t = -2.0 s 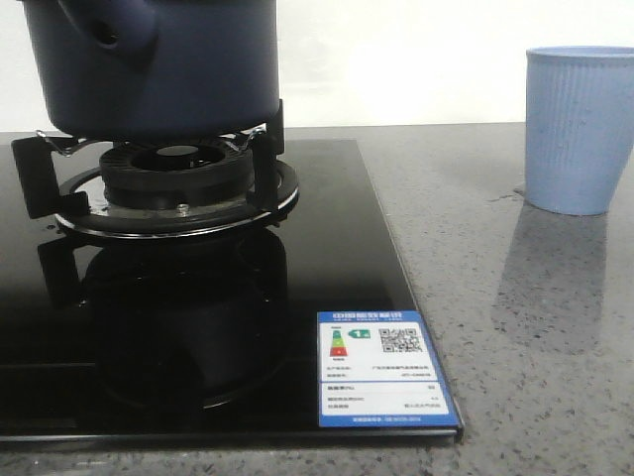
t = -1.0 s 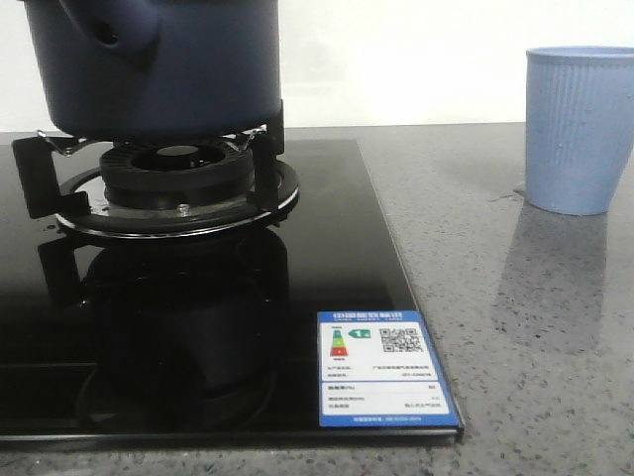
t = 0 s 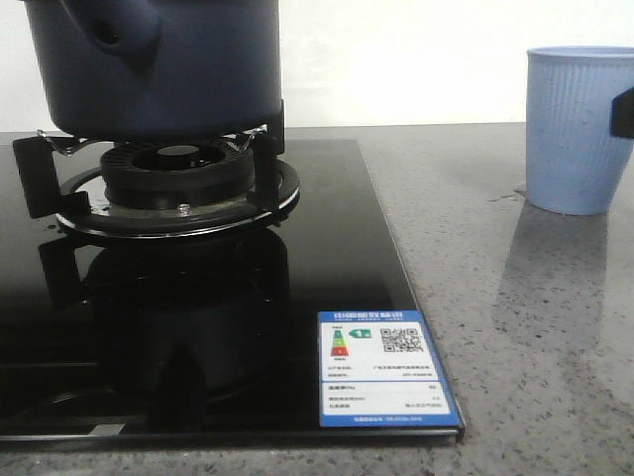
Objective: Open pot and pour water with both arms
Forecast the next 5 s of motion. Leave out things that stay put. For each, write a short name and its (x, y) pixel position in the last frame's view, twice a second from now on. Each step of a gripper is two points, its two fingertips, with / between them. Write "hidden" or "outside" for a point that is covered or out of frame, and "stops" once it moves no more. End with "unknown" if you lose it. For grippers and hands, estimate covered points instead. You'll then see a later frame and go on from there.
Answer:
black robot gripper: (612, 118)/(632, 107) (577, 133)/(615, 118) (541, 148)/(598, 129) (517, 152)/(575, 134) (514, 146)/(565, 133) (513, 146)/(565, 133) outside outside outside outside outside

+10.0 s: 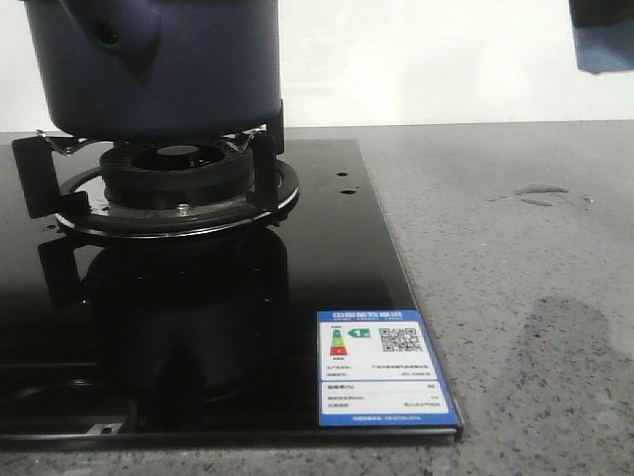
light blue ribbed cup: (608, 22) (577, 78) (564, 120) stops
black robot gripper: (573, 12)/(614, 8) (531, 108)/(580, 99) (514, 148)/(565, 134) (526, 153)/(581, 135) (538, 158)/(597, 136) (546, 162)/(606, 137) outside outside outside outside outside

